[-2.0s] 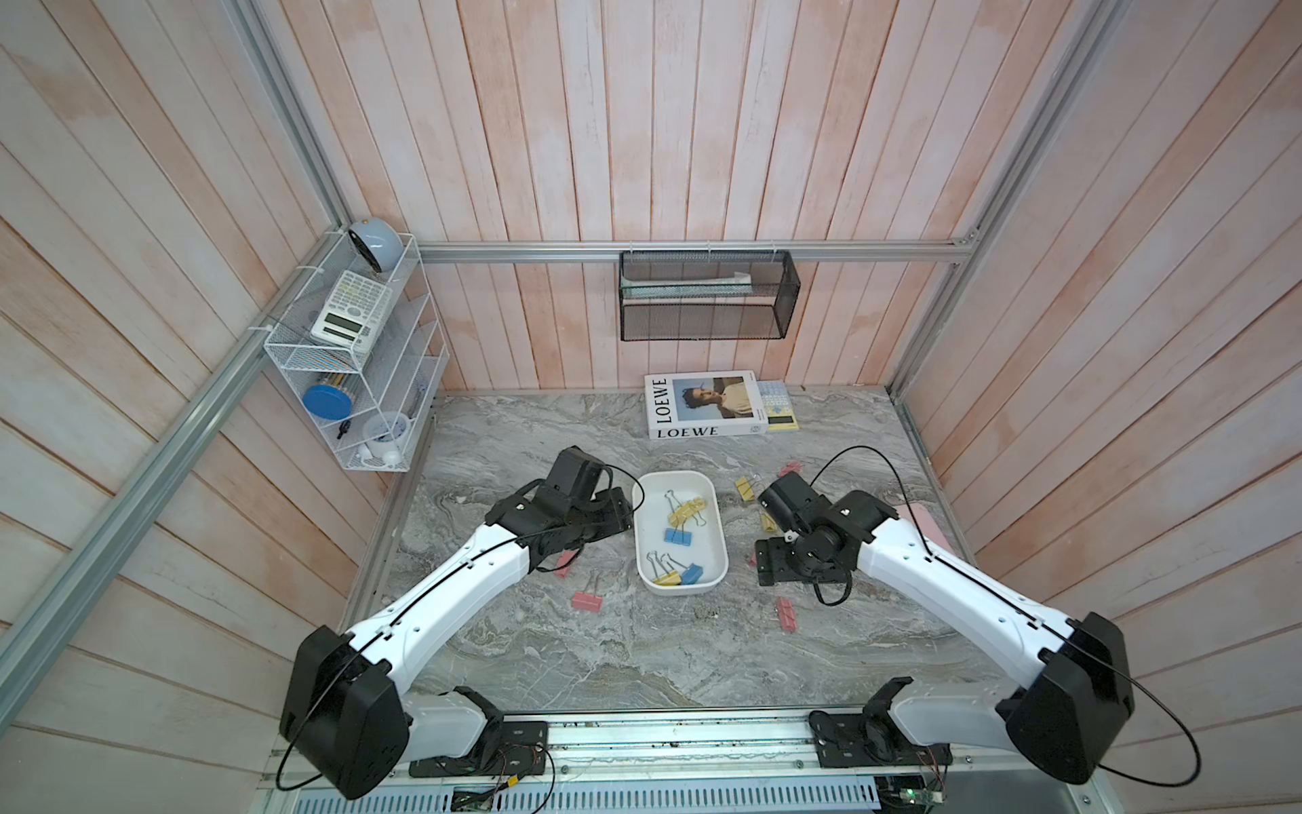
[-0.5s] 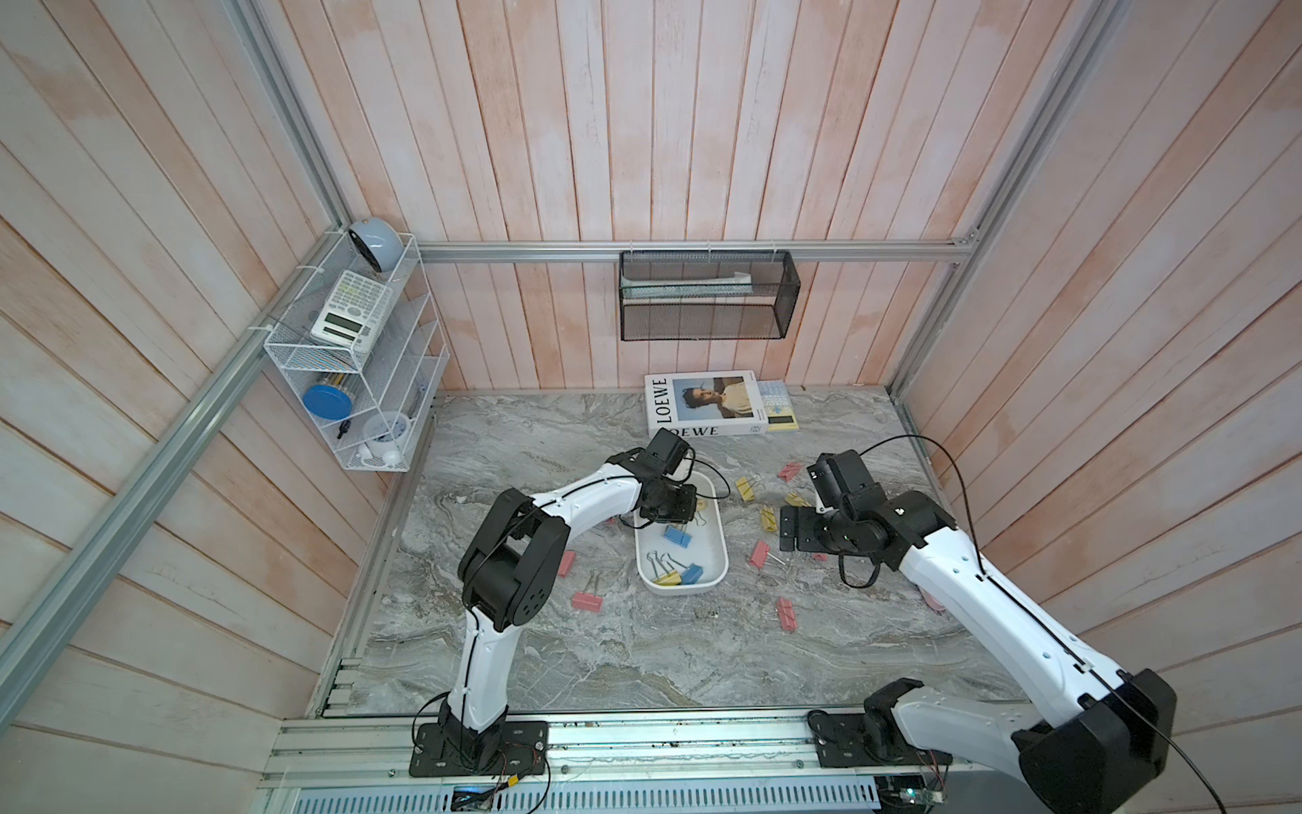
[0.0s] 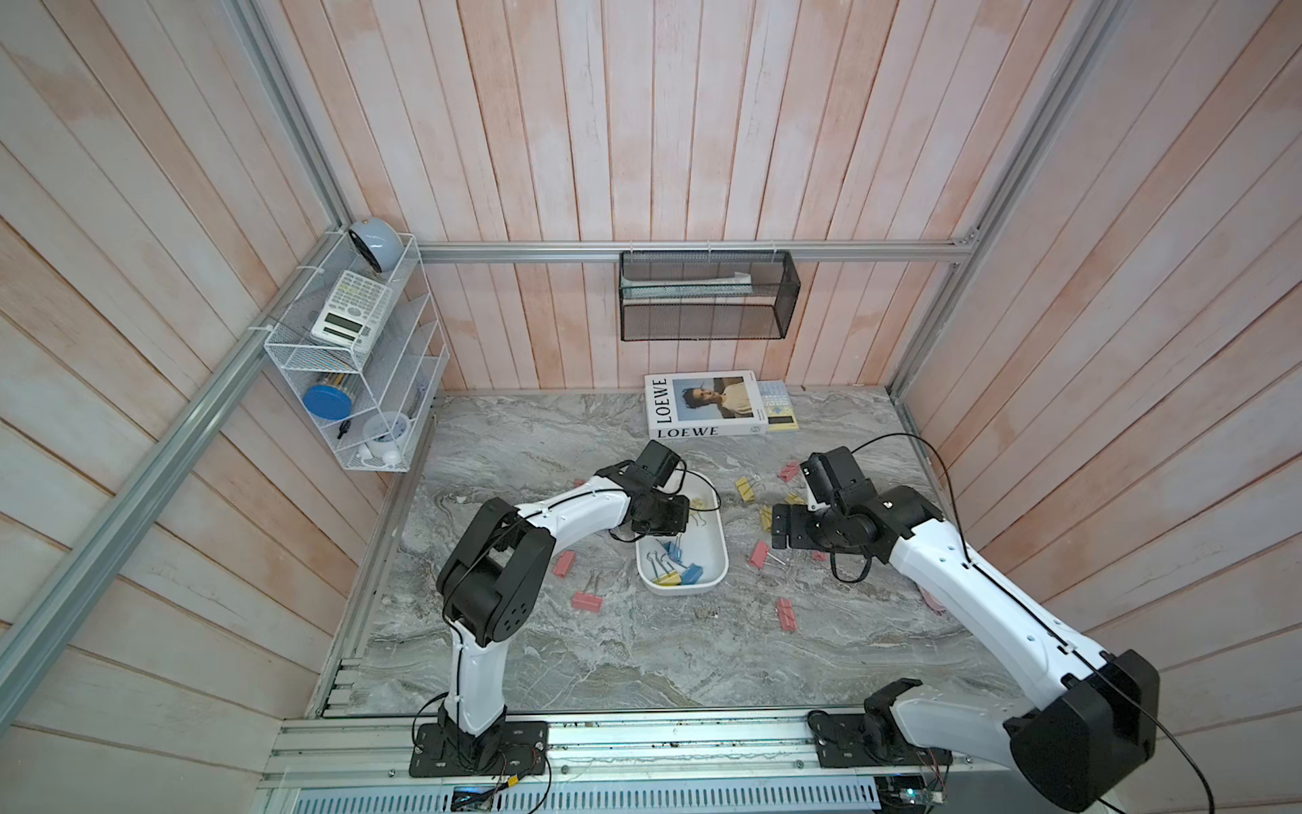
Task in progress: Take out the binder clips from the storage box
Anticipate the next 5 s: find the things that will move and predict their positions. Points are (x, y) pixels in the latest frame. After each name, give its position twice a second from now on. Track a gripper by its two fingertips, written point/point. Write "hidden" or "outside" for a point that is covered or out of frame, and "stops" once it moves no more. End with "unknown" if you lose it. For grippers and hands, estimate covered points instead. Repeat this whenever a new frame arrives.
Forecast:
blue binder clip: (673, 547) (651, 521) hidden hidden hidden hidden hidden (501, 507) (502, 507) hidden hidden
robot's left gripper: (682, 527)/(684, 527) (652, 491)/(654, 491) (530, 500)/(532, 499) (482, 494)/(483, 493) (477, 472)/(478, 470) (480, 493)/(490, 480) (463, 503)/(492, 468) (458, 508)/(487, 469) (467, 513)/(495, 472) (483, 518)/(515, 481) (485, 510)/(519, 475)
robot's right gripper: (772, 530)/(826, 534) (742, 510)/(792, 515) (702, 503)/(750, 502) (687, 494)/(735, 492) (679, 490)/(726, 488) (676, 488)/(723, 484) (666, 503)/(712, 496) (677, 508)/(696, 507) (673, 507)/(690, 514) (683, 501)/(697, 511) (691, 501)/(701, 509)

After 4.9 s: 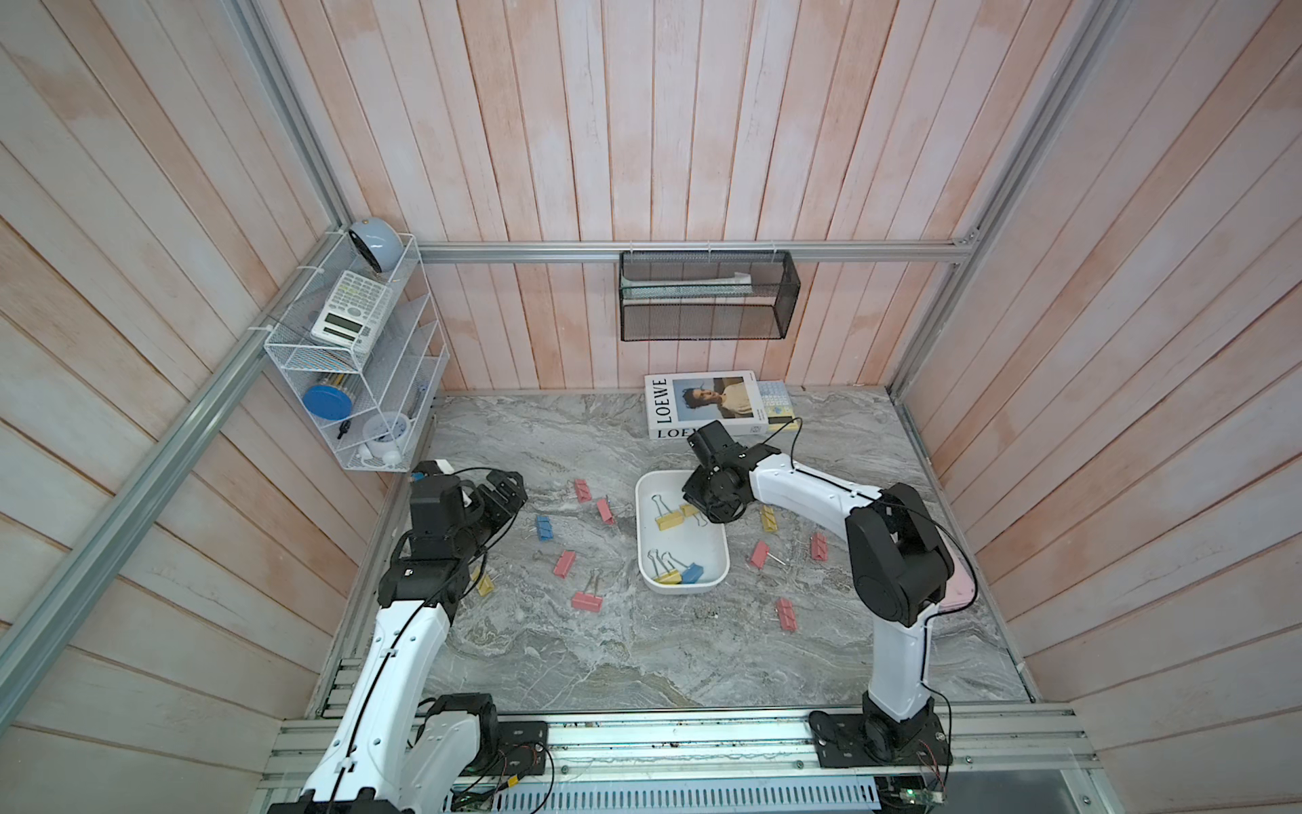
yellow binder clip: (692, 509) (694, 509) (721, 483) hidden (828, 513) (829, 510) (830, 509) hidden hidden hidden hidden
yellow binder clip: (669, 519) (673, 517) (673, 517) (673, 517) (673, 517) (673, 517) (673, 518) (673, 519) (648, 525) (606, 534) (564, 543)
robot's left gripper: (486, 512)/(519, 477) (485, 509)/(520, 474) (488, 510)/(520, 473) (523, 502)/(556, 470) (594, 482)/(626, 463) (658, 488)/(676, 484) (672, 495)/(676, 494) (664, 505)/(668, 505) (661, 507)/(668, 506) (659, 495)/(660, 494) (558, 513)/(560, 512)
robot's right gripper: (689, 500)/(702, 510) (692, 499)/(693, 500) (698, 471)/(700, 472) (807, 488)/(808, 489) (847, 505)/(848, 506) (828, 500)/(838, 521) (827, 479)/(855, 517) (803, 485)/(839, 516) (798, 490)/(836, 519) (779, 489)/(819, 514) (720, 502)/(767, 513)

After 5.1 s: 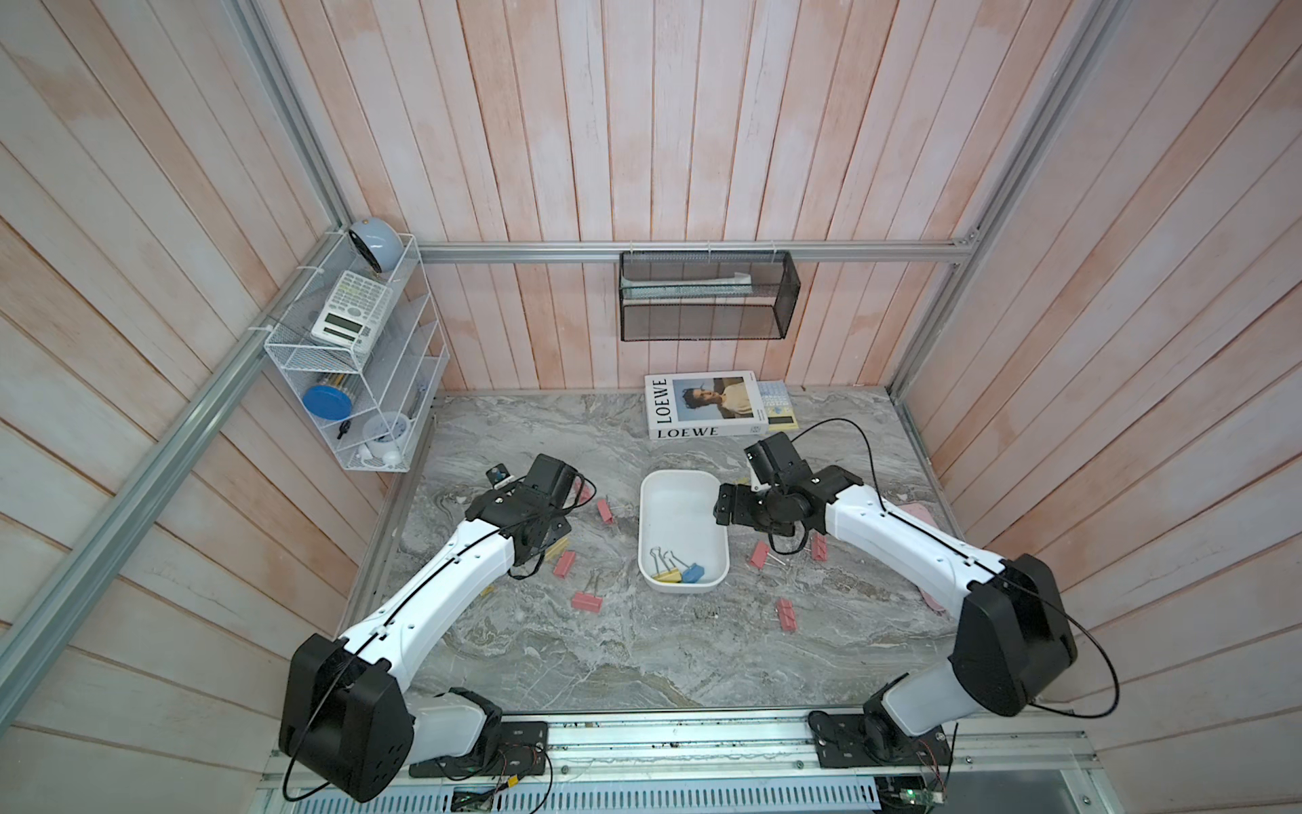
white storage box: (684, 529) (683, 532) (681, 535) (688, 539) (694, 560) (686, 557) (681, 549) (678, 538) stops
yellow binder clip: (555, 545) (541, 589) (527, 633) stops
blue binder clip: (690, 572) (690, 574) (690, 576) (702, 574) (692, 586) (680, 562) (672, 539) (670, 525) stops
yellow binder clip: (667, 574) (666, 576) (665, 578) (673, 574) (673, 584) (658, 555) (648, 528) (648, 513) stops
robot's left gripper: (535, 534)/(537, 533) (503, 621)/(504, 620) (494, 630)/(518, 611) (492, 606)/(520, 583) (501, 598)/(531, 575) (504, 600)/(534, 577) (506, 592)/(537, 569) (509, 570)/(550, 541) (515, 547)/(561, 516) (485, 534)/(531, 499) (484, 540)/(531, 505)
robot's right gripper: (714, 512)/(759, 520) (708, 532)/(732, 534) (716, 543)/(718, 543) (723, 545)/(727, 545) (732, 562)/(737, 562) (752, 554)/(756, 554) (721, 552)/(725, 552) (705, 540)/(718, 541) (693, 505)/(718, 504) (678, 507)/(689, 507) (675, 508)/(685, 509)

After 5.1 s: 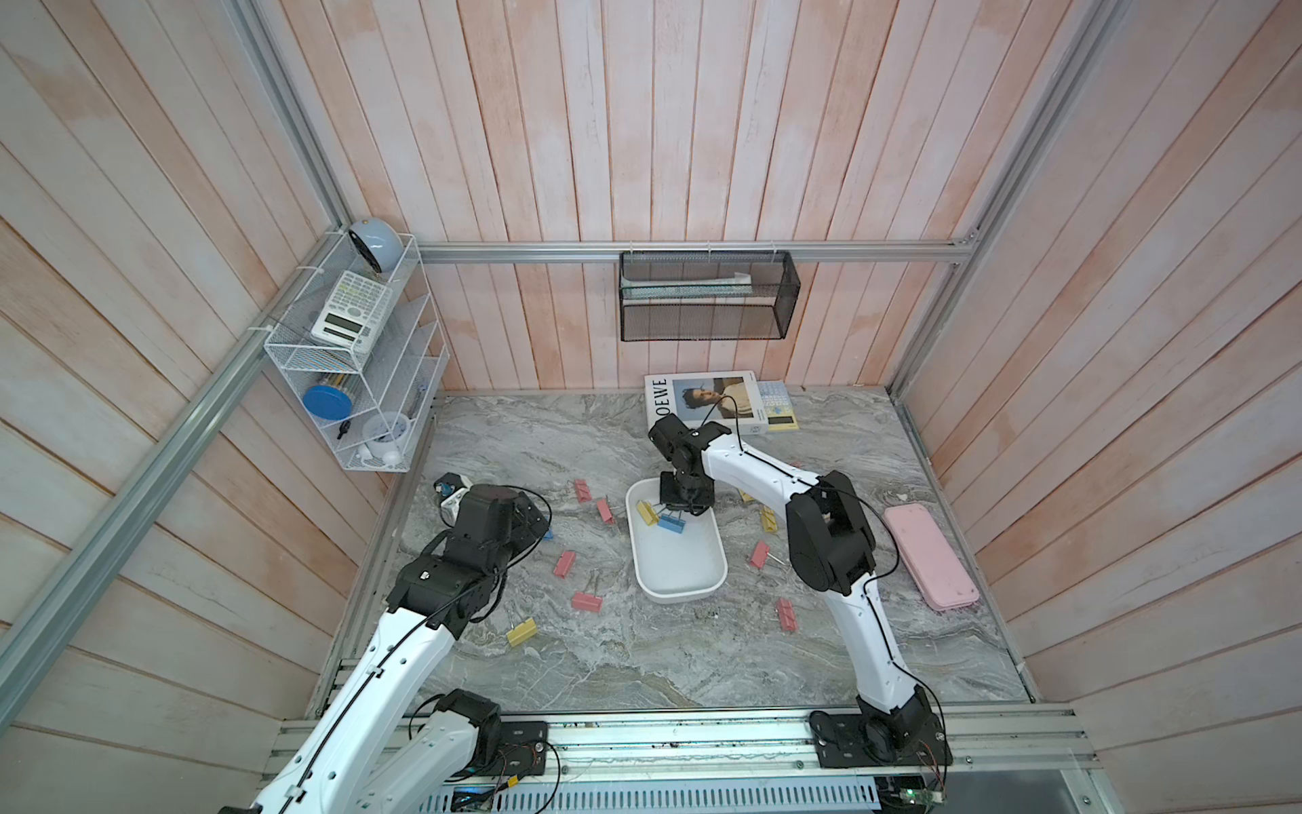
blue binder clip: (671, 521) (679, 512) (688, 503) (738, 551) (748, 602) (738, 610) stops
yellow binder clip: (649, 511) (649, 511) (649, 511) (649, 511) (649, 512) (649, 513) hidden hidden hidden (665, 520) (680, 515)
robot's left gripper: (485, 540)/(531, 506) (484, 544)/(531, 509) (487, 533)/(533, 498) (526, 524)/(570, 493) (586, 498)/(628, 479) (641, 496)/(667, 493) (667, 501)/(682, 504) (660, 507)/(673, 511) (666, 511)/(667, 512) (667, 492)/(669, 492) (641, 502)/(647, 502)
robot's right gripper: (674, 509)/(684, 510) (678, 510)/(679, 510) (695, 486)/(697, 486) (750, 536)/(751, 537) (752, 589)/(753, 589) (737, 584)/(761, 587) (754, 548)/(805, 556) (772, 544)/(824, 555) (772, 545)/(824, 557) (759, 542)/(810, 553) (739, 530)/(787, 540)

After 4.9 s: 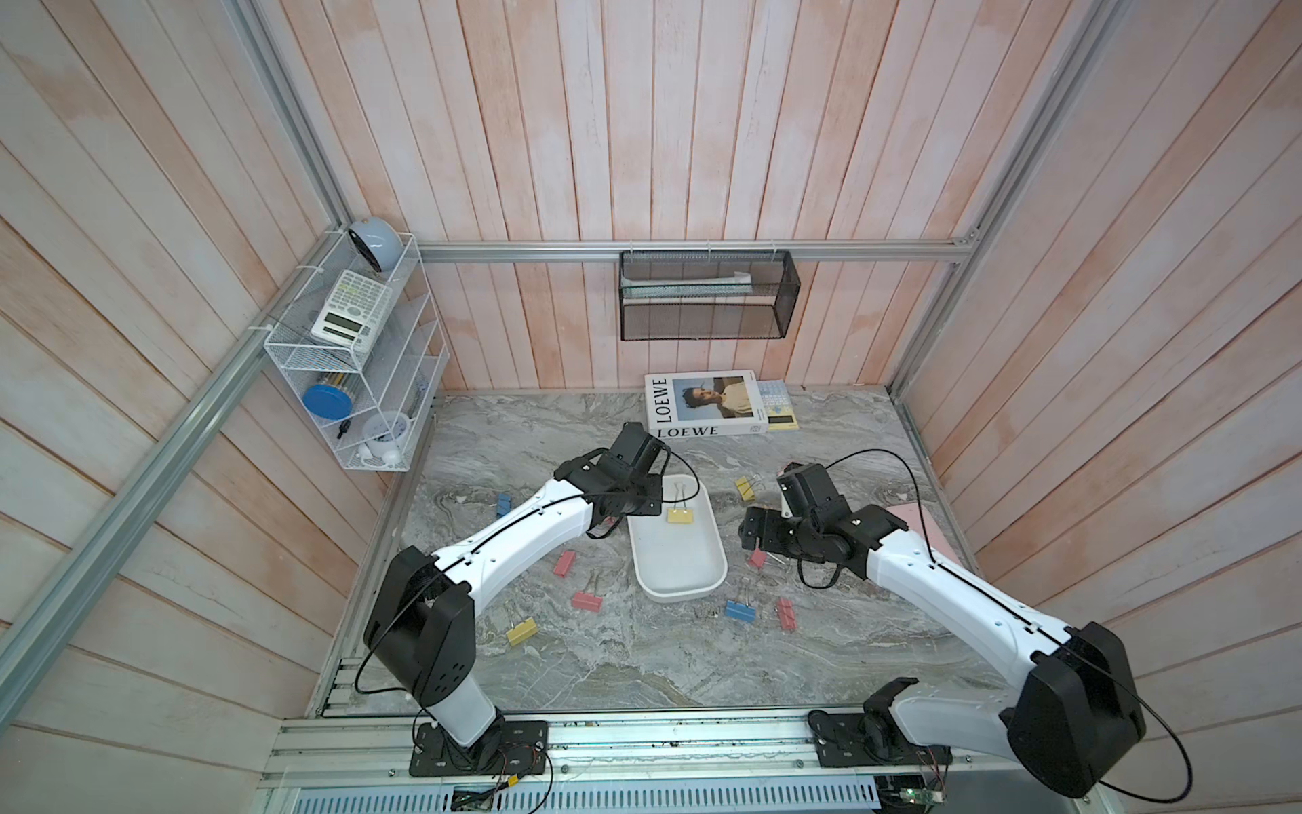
yellow binder clip: (680, 515) (680, 516) (680, 516) (680, 517) hidden hidden hidden hidden hidden (631, 625) (631, 625)
robot's left gripper: (644, 497)/(646, 497) (659, 503)/(677, 503) (671, 497)/(684, 497) (671, 500)/(680, 501) (674, 500)/(676, 500) (636, 524)/(638, 524) (609, 605)/(611, 605) (611, 615)/(631, 613) (548, 542)/(601, 527) (426, 557)/(476, 524) (445, 524)/(494, 503)
robot's right gripper: (740, 530)/(788, 540) (744, 526)/(793, 536) (763, 533)/(813, 544) (766, 532)/(816, 543) (765, 532)/(815, 543) (757, 531)/(806, 541) (749, 531)/(798, 539) (756, 529)/(806, 539) (784, 515)/(840, 521) (829, 531)/(886, 537) (825, 505)/(878, 511)

